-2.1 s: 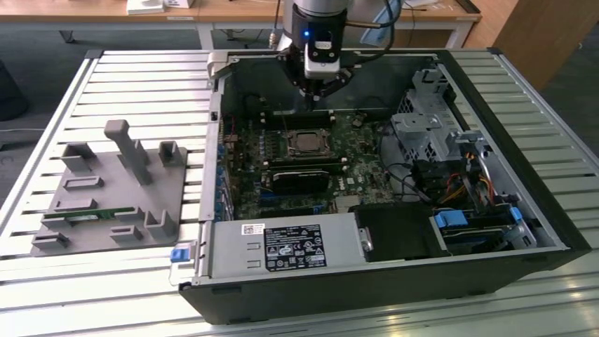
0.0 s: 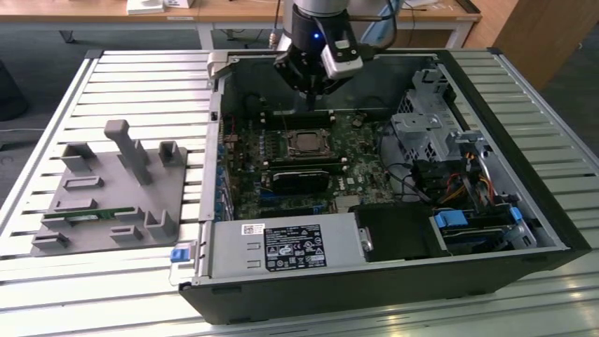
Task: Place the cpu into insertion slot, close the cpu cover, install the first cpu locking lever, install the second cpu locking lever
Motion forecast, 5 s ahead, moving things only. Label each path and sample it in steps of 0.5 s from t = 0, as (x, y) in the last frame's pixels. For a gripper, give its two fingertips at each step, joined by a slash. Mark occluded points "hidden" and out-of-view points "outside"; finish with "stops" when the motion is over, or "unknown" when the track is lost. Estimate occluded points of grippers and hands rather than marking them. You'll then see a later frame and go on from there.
gripper: (309, 114)/(309, 114) (309, 114)/(309, 114) (309, 114)/(309, 114) (308, 111)/(308, 111) (306, 112)/(306, 112) (301, 114)/(300, 114) (294, 116)/(294, 116) (291, 119)/(291, 119) (287, 121)/(287, 121) (282, 122)/(281, 122) (278, 123)/(278, 123)

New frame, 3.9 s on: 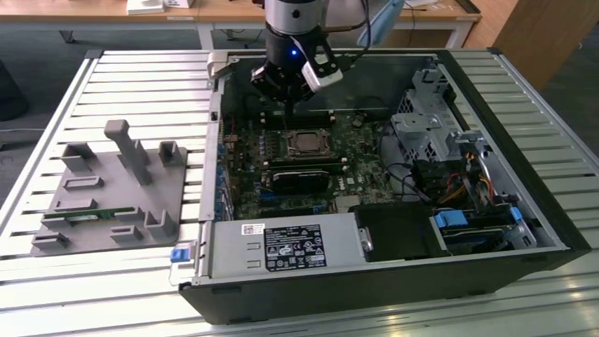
metal cpu locking lever: (285, 121) (285, 121) (285, 121) (285, 121) (285, 121) (285, 121) (289, 121) (294, 122) (299, 123) stops
gripper: (288, 121)/(288, 121) (282, 121)/(282, 122) (279, 123)/(279, 123) (276, 124)/(275, 124) (275, 122)/(275, 122) (275, 120)/(274, 120) (276, 119)/(276, 119) (283, 119)/(283, 119) (294, 118)/(293, 118) stops

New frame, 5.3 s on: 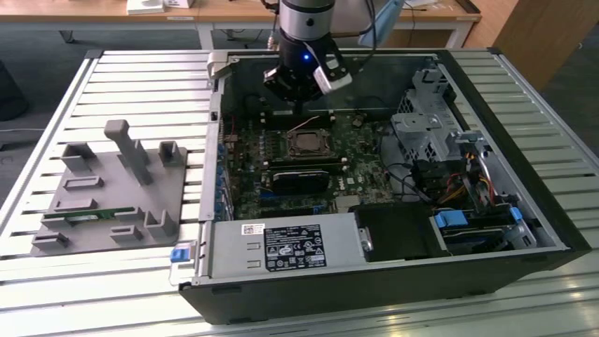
gripper: (296, 119)/(296, 119) (298, 121)/(298, 121) (300, 123)/(299, 123) (300, 125)/(300, 125) (302, 125)/(302, 125) (304, 126)/(303, 126) (305, 126)/(305, 126) (306, 126)/(306, 127) (308, 127)/(308, 127) stops

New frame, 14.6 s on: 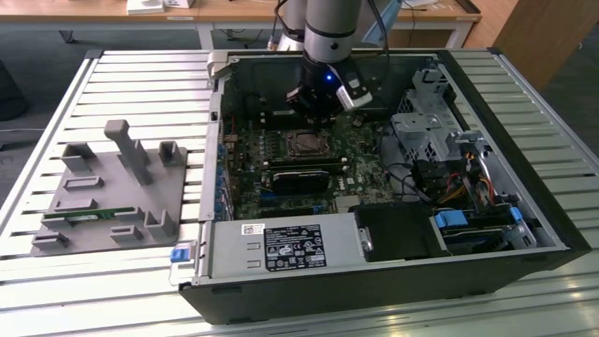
gripper: (314, 135)/(314, 135) (315, 137)/(314, 137) (315, 135)/(315, 135) (315, 132)/(315, 132) (316, 129)/(315, 129) (316, 126)/(316, 126) (317, 128)/(316, 128) (318, 133)/(318, 133) (319, 139)/(319, 139) (319, 142)/(319, 142) (320, 147)/(320, 147)

